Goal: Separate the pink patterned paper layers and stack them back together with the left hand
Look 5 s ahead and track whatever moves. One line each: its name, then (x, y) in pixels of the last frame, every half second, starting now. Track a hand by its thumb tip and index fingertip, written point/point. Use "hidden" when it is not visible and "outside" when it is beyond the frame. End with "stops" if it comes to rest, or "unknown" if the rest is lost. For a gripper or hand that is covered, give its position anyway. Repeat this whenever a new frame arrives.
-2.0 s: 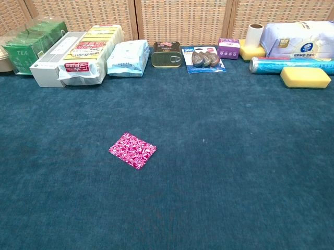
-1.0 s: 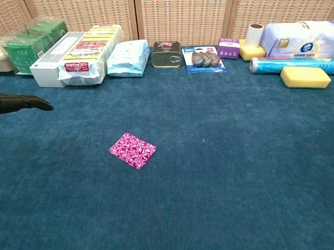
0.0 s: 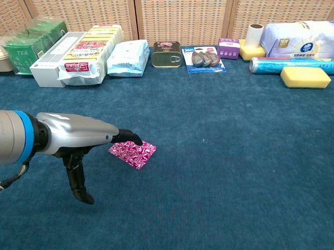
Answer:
pink patterned paper: (133, 151) (133, 151) (125, 147) (103, 141) (75, 138) stops
pink patterned paper: (133, 151) (133, 151) (132, 150) (130, 149) (128, 148) (128, 148) (128, 148) (126, 146) (117, 137) (107, 127) (102, 122)
left robot hand: (92, 202)/(141, 144) (96, 204)/(141, 148) (91, 201)/(133, 147) (73, 194)/(113, 143) (36, 185)/(76, 134) (46, 185)/(97, 125) (83, 208)/(131, 149) (92, 201)/(135, 147) (86, 188)/(123, 138) (82, 168)/(112, 122) (84, 160)/(112, 116)

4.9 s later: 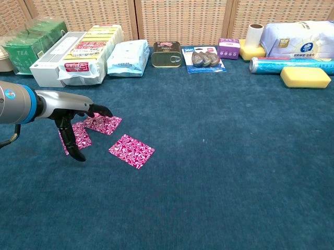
pink patterned paper: (132, 151) (132, 151) (132, 151) (132, 151) (132, 151) (132, 151) (132, 151) (132, 151) (132, 151) (131, 152) (129, 143)
left robot hand: (84, 160)/(111, 116) (83, 162)/(114, 116) (106, 154)/(138, 110) (121, 155)/(148, 117) (117, 162)/(144, 128) (114, 165)/(141, 135) (117, 164)/(140, 138) (117, 162)/(139, 139) (119, 162)/(140, 139) (119, 162)/(137, 140) (116, 152)/(133, 132)

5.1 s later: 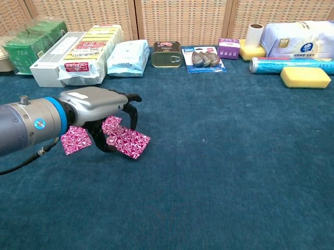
pink patterned paper: (128, 141) (100, 119) (94, 116) (100, 120) (101, 120) stops
left robot hand: (115, 150)/(133, 130) (89, 127)/(103, 107) (85, 123)/(98, 105) (89, 128)/(102, 110) (91, 128)/(103, 109) (92, 127)/(106, 107) (87, 129)/(106, 105) (61, 144)/(88, 117) (51, 154)/(81, 130) (55, 161)/(84, 137) (45, 170)/(77, 144)

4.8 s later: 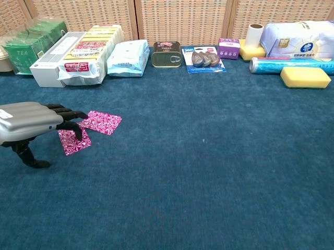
pink patterned paper: (74, 139) (66, 148) (65, 153) (65, 154) (65, 154) (65, 154) (66, 153) (69, 147) (72, 130) (90, 112) (97, 115)
left robot hand: (50, 165)/(80, 140) (38, 178)/(72, 151) (41, 168)/(74, 141) (41, 162)/(74, 137) (44, 159)/(77, 136) (50, 161)/(82, 138) (54, 162)/(82, 142) (57, 157)/(81, 139) (62, 140)/(84, 120) (81, 121)/(98, 102) (90, 124)/(103, 106)

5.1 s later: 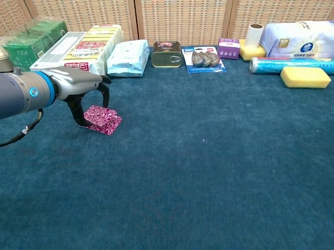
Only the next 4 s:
left robot hand: (92, 124)/(105, 107) (94, 127)/(106, 110) (92, 128)/(103, 111) (92, 128)/(103, 111) (93, 129)/(104, 112) (94, 128)/(106, 110) (94, 125)/(109, 101) (83, 101)/(104, 56) outside

